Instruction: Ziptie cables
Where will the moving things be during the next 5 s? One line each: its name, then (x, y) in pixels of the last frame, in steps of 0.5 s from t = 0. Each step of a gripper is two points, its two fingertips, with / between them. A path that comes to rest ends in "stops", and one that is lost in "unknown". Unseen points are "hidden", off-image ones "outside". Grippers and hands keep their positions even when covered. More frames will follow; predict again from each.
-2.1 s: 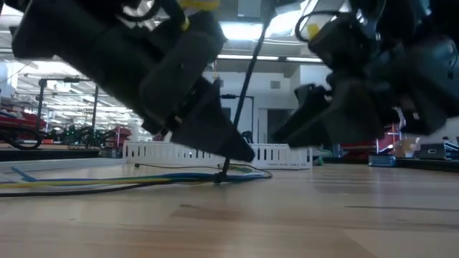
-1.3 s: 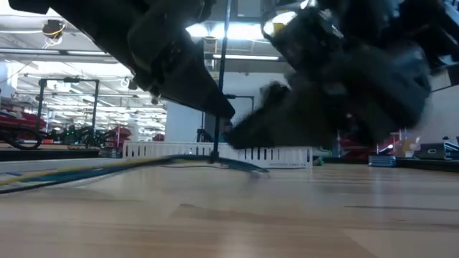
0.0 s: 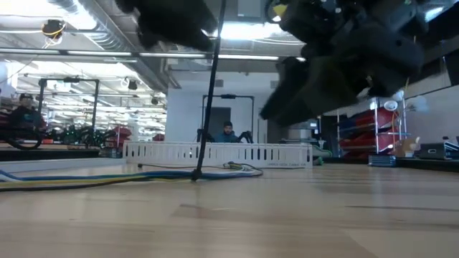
bundle of coloured cables: (140, 177) (140, 177) (149, 186) (154, 192) stops
black zip tie: (211, 90) (243, 95) (302, 115) (338, 127) (341, 125) (343, 124) (343, 127) stops
robot's left gripper: (211, 48)/(214, 33) (151, 139)/(153, 138) (157, 182)/(155, 182) (202, 149)/(204, 146) (172, 117)/(171, 117) (166, 133)/(167, 137) (162, 141)/(165, 143) (167, 142)/(170, 142) (167, 143)/(170, 144) (158, 152)/(159, 155) (162, 153)/(163, 156)
robot's right gripper: (278, 122)/(263, 117) (281, 116)/(270, 119) (297, 150)/(282, 150) (311, 136)/(294, 137) (285, 118)/(275, 115) (282, 131)/(276, 131) (285, 131)/(276, 132) (311, 161)/(296, 158) (275, 136)/(269, 137) (275, 136)/(271, 138) (272, 165)/(268, 163)

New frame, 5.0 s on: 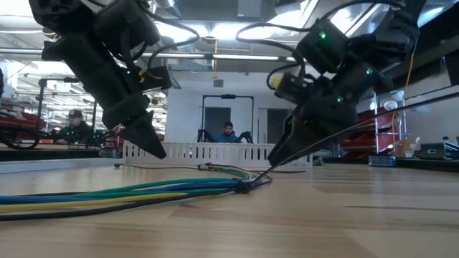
bundle of coloured cables: (154, 193) (154, 193) (158, 193) (162, 194) (163, 194) (164, 194) (164, 194) (160, 193) (153, 190) (148, 190) (148, 190)
black zip tie: (343, 130) (343, 131) (349, 133) (355, 136) (355, 136) (355, 135) (355, 135) (344, 146) (334, 153) (341, 140) (341, 137)
black zip tie: (209, 169) (209, 169) (214, 170) (218, 171) (219, 171) (215, 171) (215, 171) (218, 171) (219, 170) stops
robot's left gripper: (162, 153)/(163, 156) (167, 142)/(169, 144) (155, 138)/(156, 139) (170, 140)/(172, 142) (168, 167)/(170, 170) (171, 163)/(173, 165) (171, 163)/(173, 165) (171, 163)/(173, 165) (172, 163)/(173, 164) (175, 159)/(176, 160) (180, 157)/(183, 158)
robot's right gripper: (272, 163)/(269, 161) (285, 189)/(285, 189) (303, 190)/(303, 190) (296, 182)/(295, 182) (292, 167)/(286, 164) (254, 122)/(251, 124) (220, 161)/(225, 160) (222, 166)/(222, 166) (206, 144)/(206, 144) (212, 114)/(219, 115) (281, 167)/(282, 162)

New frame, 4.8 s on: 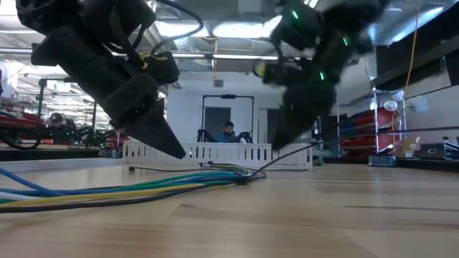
bundle of coloured cables: (148, 190) (150, 190) (153, 191) (158, 191) stops
black zip tie: (341, 139) (342, 133) (346, 133) (350, 135) (353, 138) stops
black zip tie: (219, 170) (227, 170) (236, 172) (246, 174) (255, 175) (255, 175) (271, 177) (280, 178) (277, 177) (274, 177) (273, 176)
robot's left gripper: (180, 155)/(182, 156) (181, 170)/(183, 172) (163, 172)/(163, 172) (123, 133)/(129, 126) (133, 169)/(150, 156) (152, 187)/(169, 176) (159, 176)/(173, 166) (166, 166)/(179, 157) (168, 163)/(181, 155) stops
robot's right gripper: (273, 149)/(273, 146) (292, 176)/(292, 171) (322, 187)/(319, 181) (317, 169)/(313, 164) (312, 168)/(309, 162) (307, 166)/(305, 159) (278, 148)/(278, 144) (235, 157)/(238, 155) (231, 178)/(234, 175) stops

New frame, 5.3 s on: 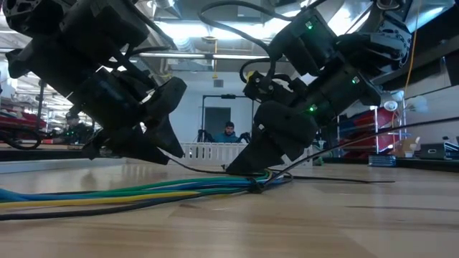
black zip tie: (273, 176) (268, 175) (256, 175) (247, 176) (247, 176) (252, 176) (262, 176) (264, 176) (279, 179) (305, 183) (314, 184)
robot's left gripper: (169, 160)/(181, 155) (169, 160)/(181, 155) (169, 160)/(181, 155) (168, 140)/(180, 130) (132, 153)/(148, 136) (138, 177)/(156, 165) (161, 180)/(177, 169) (167, 176)/(182, 166) (173, 178)/(176, 177) (197, 159)/(197, 159) (214, 155)/(214, 155)
robot's right gripper: (231, 180)/(234, 176) (229, 178)/(233, 174) (222, 153)/(228, 152) (220, 152)/(221, 149) (226, 172)/(228, 164) (226, 173)/(228, 164) (226, 180)/(229, 171) (225, 180)/(228, 171) (225, 179)/(227, 171) (239, 139)/(236, 138) (403, 176)/(356, 167)

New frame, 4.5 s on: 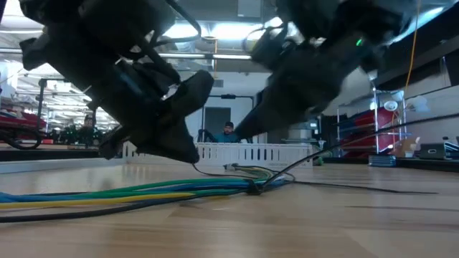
black zip tie: (353, 140) (353, 141) (353, 141) (353, 141) (353, 141) (353, 141) (354, 145) (355, 148) stops
black zip tie: (305, 183) (314, 184) (323, 184) (330, 185) (326, 185) (311, 187) (304, 181) (299, 174) (298, 172) (299, 172) (298, 168)
robot's left gripper: (197, 159)/(197, 159) (214, 155)/(214, 155) (225, 168)/(225, 168) (232, 166)/(232, 166) (231, 166)/(231, 166) (254, 141)/(254, 141) (267, 130)/(267, 130) (291, 98)/(291, 98) (288, 101)/(288, 101) (287, 109)/(287, 109) (291, 104)/(291, 104)
robot's right gripper: (239, 139)/(236, 138) (403, 176)/(356, 167) outside/(385, 179) outside/(388, 192) (423, 221)/(386, 201) (361, 178)/(360, 178) (338, 159)/(338, 159) (324, 152)/(324, 152) (324, 142)/(324, 142) stops

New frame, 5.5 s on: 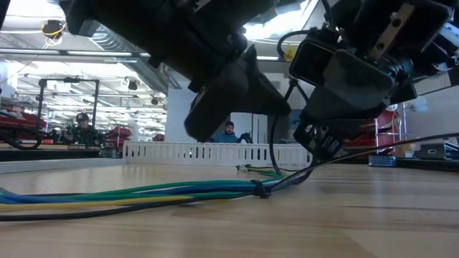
bundle of coloured cables: (169, 194) (160, 189) stops
black zip tie: (358, 153) (347, 139) (346, 156) (346, 167) stops
black zip tie: (294, 158) (283, 140) (279, 142) stops
robot's left gripper: (286, 110)/(286, 110) (280, 103)/(280, 103) (276, 101)/(276, 101) stops
robot's right gripper: (310, 115)/(310, 115) (293, 97)/(293, 97) (293, 109)/(293, 109) (288, 110)/(288, 110) (288, 110)/(288, 110) (288, 110)/(288, 110) (288, 110)/(288, 110) (288, 110)/(288, 110) (289, 110)/(289, 110) stops

